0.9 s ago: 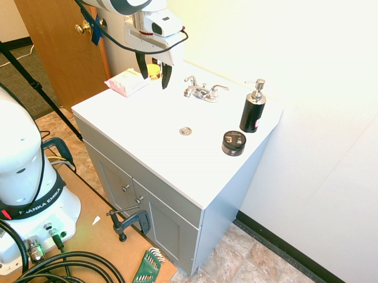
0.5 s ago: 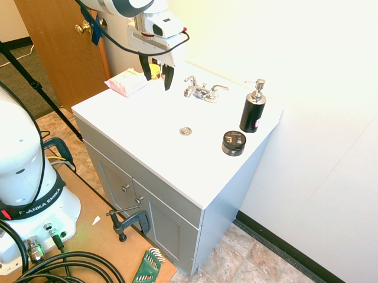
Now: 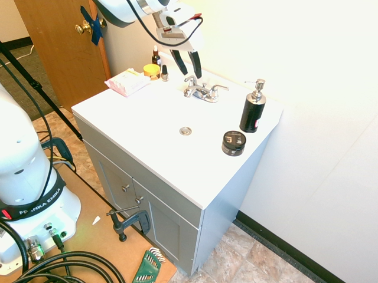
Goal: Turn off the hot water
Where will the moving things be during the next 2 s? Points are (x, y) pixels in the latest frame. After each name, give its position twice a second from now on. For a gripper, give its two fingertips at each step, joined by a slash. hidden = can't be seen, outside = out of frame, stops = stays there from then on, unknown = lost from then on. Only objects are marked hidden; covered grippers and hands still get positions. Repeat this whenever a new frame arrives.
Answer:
gripper: (198, 75)/(185, 72) (200, 76)/(189, 74) (201, 80)/(191, 78) (194, 78)/(184, 75) (187, 84)/(176, 79)

